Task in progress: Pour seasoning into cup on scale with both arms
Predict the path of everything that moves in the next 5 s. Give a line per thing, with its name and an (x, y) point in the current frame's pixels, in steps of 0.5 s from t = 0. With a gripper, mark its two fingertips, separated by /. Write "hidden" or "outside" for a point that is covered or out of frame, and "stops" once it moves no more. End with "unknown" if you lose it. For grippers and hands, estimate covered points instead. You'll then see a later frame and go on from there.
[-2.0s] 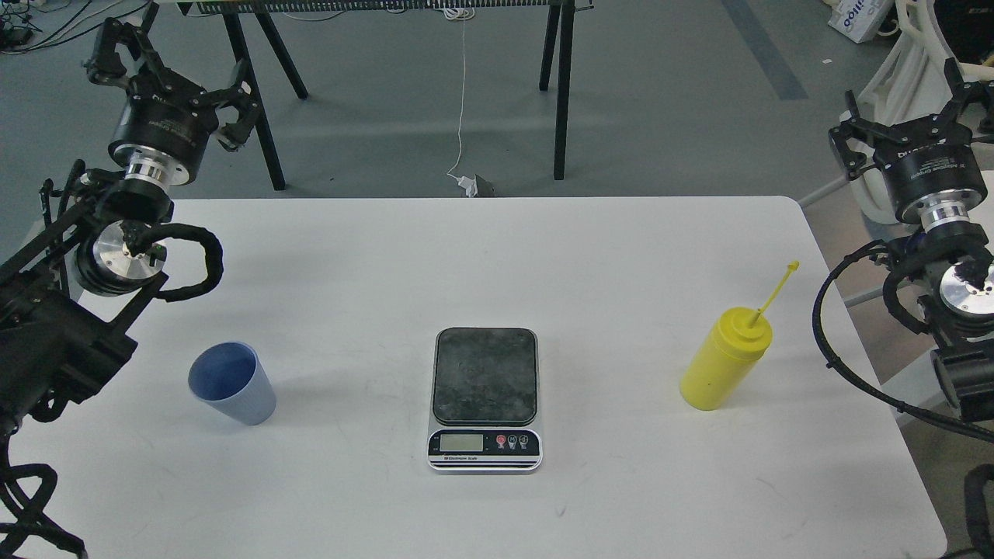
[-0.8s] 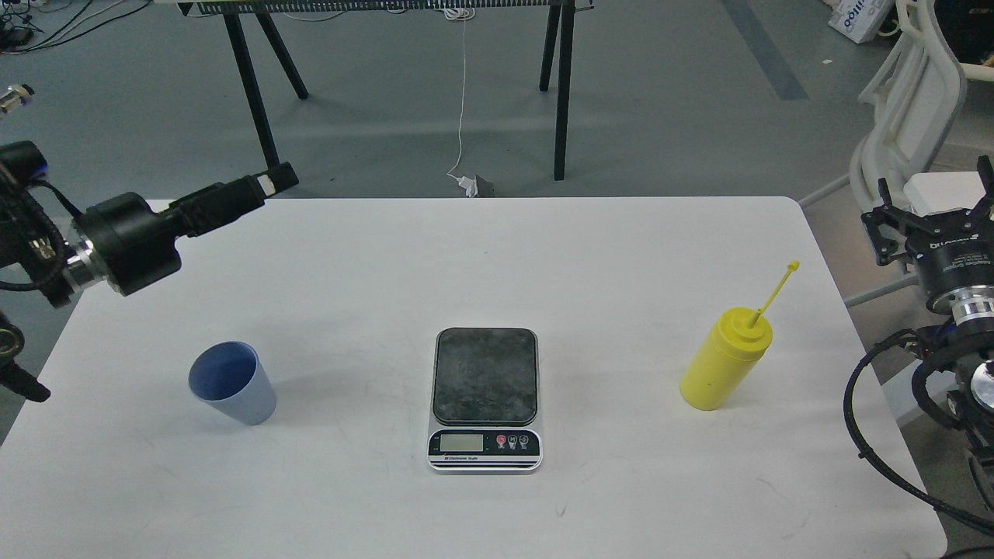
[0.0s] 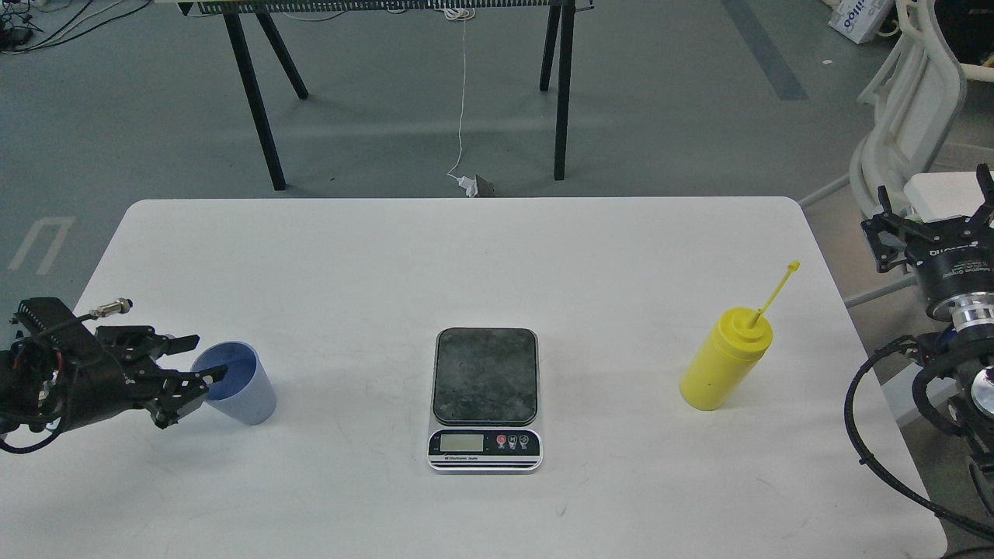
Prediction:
blue plastic cup: (233, 384) (236, 382) (332, 305) (463, 324) (472, 335) (477, 357) stops
robot's left gripper: (222, 366)/(204, 347) (213, 353)/(211, 351) (309, 269)/(307, 267) (450, 287)/(447, 284) (461, 309)/(458, 304) (471, 332)/(458, 315) (505, 288)/(467, 263) outside/(385, 48) outside/(271, 33) outside/(264, 34) outside/(248, 43)
robot's right gripper: (982, 166)/(889, 184) (979, 175)/(888, 193) (982, 186)/(891, 203) outside/(915, 215) outside/(919, 215) outside/(919, 216) outside/(922, 224) (963, 309)/(875, 326) (831, 380)/(756, 390) (773, 363)/(704, 372) (768, 329)/(712, 336)

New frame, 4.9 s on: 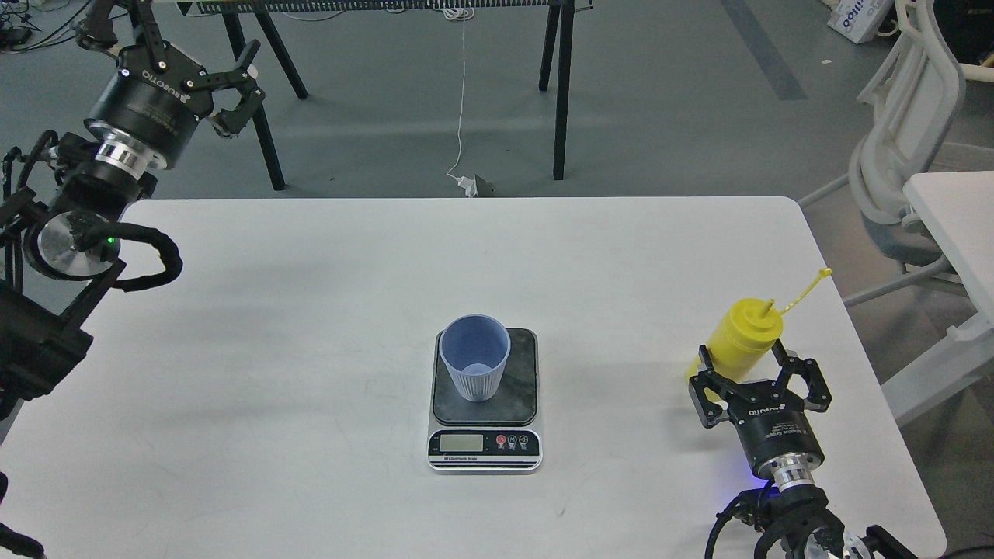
yellow squeeze bottle: (736, 348) (731, 329) (797, 164) (697, 107) (554, 89) (487, 200) (489, 216) (577, 172) (673, 192) (757, 238) (749, 330)
robot's left gripper: outside/(249, 42) outside/(239, 37) outside/(228, 33) (128, 10)/(211, 67) (126, 12)/(215, 60) (103, 8)/(196, 55) (92, 9)/(185, 57) (85, 7)/(179, 56) (68, 31)/(156, 87) (107, 31)/(194, 87) (112, 34)/(198, 90)
robot's right gripper: (769, 335)/(712, 342) (741, 295)/(716, 299) (814, 105)/(785, 123) (684, 28)/(670, 55) (502, 102)/(512, 116) (451, 250)/(464, 244) (448, 252)/(461, 244) (515, 186)/(526, 187) (662, 149)/(655, 166) (759, 211)/(737, 221) (756, 305)/(733, 312)

